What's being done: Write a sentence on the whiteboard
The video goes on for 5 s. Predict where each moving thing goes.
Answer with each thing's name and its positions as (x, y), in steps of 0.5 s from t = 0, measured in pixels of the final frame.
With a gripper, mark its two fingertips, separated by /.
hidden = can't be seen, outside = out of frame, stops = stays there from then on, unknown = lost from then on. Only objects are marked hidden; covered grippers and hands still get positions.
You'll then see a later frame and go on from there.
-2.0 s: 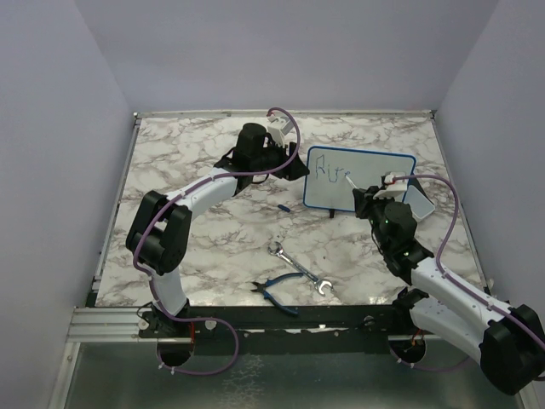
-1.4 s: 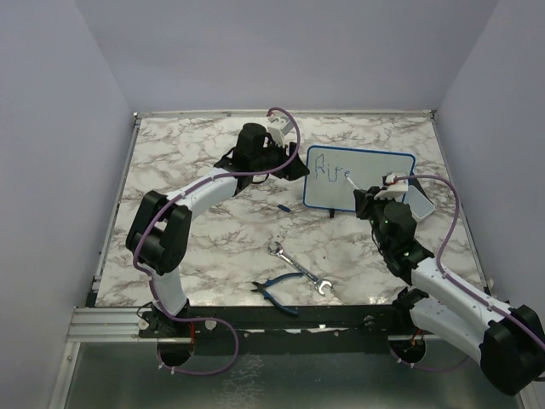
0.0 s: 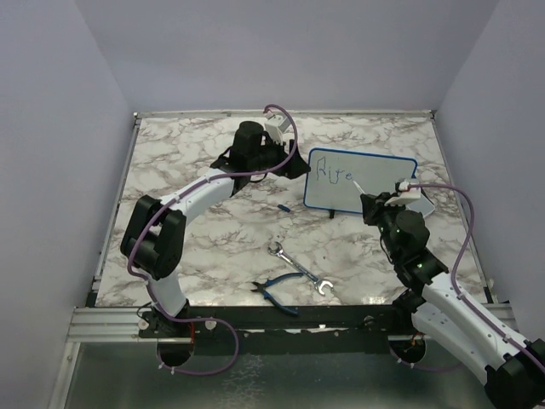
white marker pen: (363, 192) (363, 194) (364, 195) (364, 195) (364, 195) (365, 195) (367, 194) (369, 193) (366, 191) (374, 189) (372, 188)
robot's right gripper: (365, 194)/(366, 194) (367, 196)/(368, 196) (367, 197)/(369, 197) (367, 197)/(368, 197) (367, 198)/(369, 198) (366, 199)/(367, 199) (370, 197)/(371, 198) (371, 194)/(372, 195) (369, 192)/(370, 192) (376, 191)/(377, 191) (373, 189)/(374, 189)

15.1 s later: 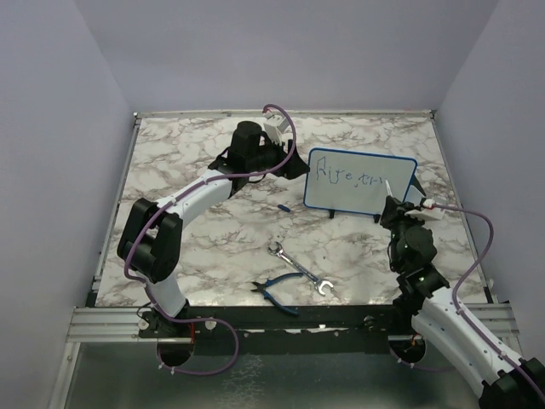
white marker pen: (390, 193) (389, 193) (389, 192) (387, 193) (384, 197) (381, 200) (382, 200) (377, 200) (361, 203) (351, 206) (353, 206)
robot's right gripper: (392, 197)/(393, 197) (390, 196)/(392, 196) (391, 194)/(392, 194) (391, 194)/(392, 194) (388, 198)/(390, 198) (382, 203)/(384, 204) (385, 203)/(386, 203) (387, 200)/(388, 201) (357, 208)/(358, 208) stops

